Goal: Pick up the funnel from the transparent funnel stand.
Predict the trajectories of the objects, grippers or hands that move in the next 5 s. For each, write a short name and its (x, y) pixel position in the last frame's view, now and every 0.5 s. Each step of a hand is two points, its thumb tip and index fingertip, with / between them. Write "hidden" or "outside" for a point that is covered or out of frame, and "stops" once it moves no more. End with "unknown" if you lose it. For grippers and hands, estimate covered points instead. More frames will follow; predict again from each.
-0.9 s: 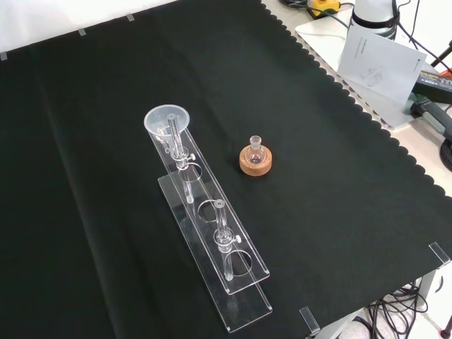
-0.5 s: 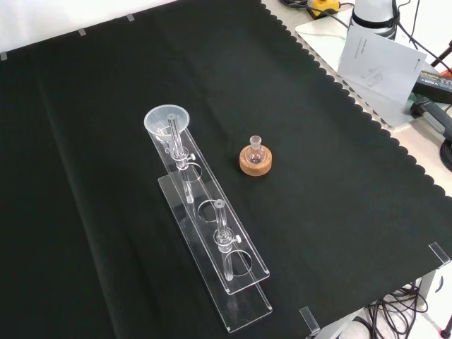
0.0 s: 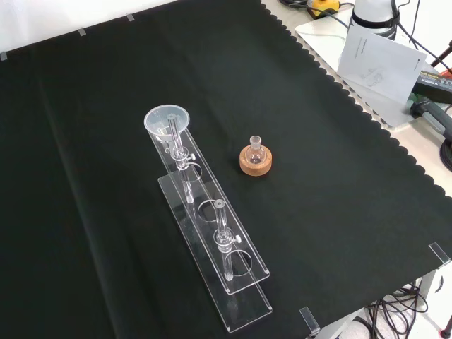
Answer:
five-fingered robot hand: outside outside outside (208, 25)/(146, 12) (211, 59)/(144, 49) (208, 83)/(140, 78) (205, 106)/(136, 106) (206, 115)/(136, 118) (206, 122)/(137, 127) (207, 128)/(138, 134) (205, 131)/(137, 138)

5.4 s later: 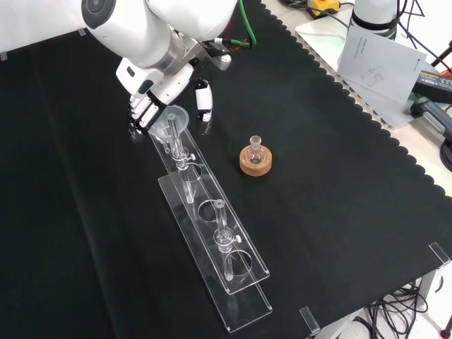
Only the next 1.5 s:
translucent plastic funnel: (167, 124) (167, 120) (168, 114) (169, 102)
five-fingered robot hand: (203, 133)/(137, 141) (200, 129)/(137, 132) (197, 123)/(136, 122) (199, 112)/(135, 108)

